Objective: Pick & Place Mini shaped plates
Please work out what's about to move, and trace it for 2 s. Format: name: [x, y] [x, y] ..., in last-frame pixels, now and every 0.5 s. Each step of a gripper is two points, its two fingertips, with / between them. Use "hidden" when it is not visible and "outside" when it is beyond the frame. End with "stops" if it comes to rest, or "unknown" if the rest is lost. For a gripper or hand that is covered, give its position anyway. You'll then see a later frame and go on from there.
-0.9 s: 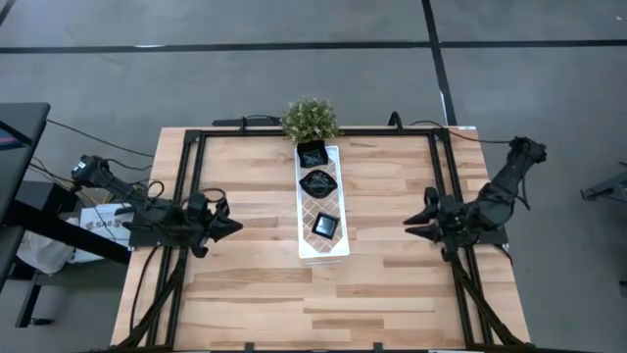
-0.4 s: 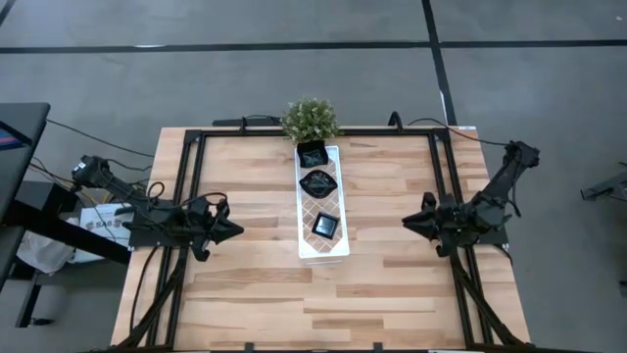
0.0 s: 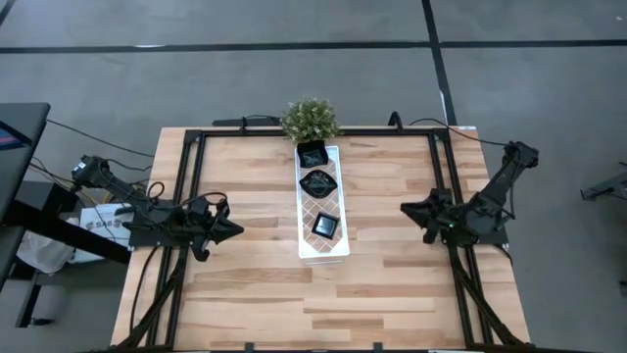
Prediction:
robot's left gripper: [243, 230]/[242, 231] [220, 213]/[219, 214] [213, 198]/[212, 199] [215, 184]/[214, 185] [225, 188]/[225, 189]
robot's right gripper: [399, 211]/[400, 207] [401, 205]/[401, 203] [396, 223]/[397, 219] [391, 235]/[390, 230] [389, 231]/[389, 226]

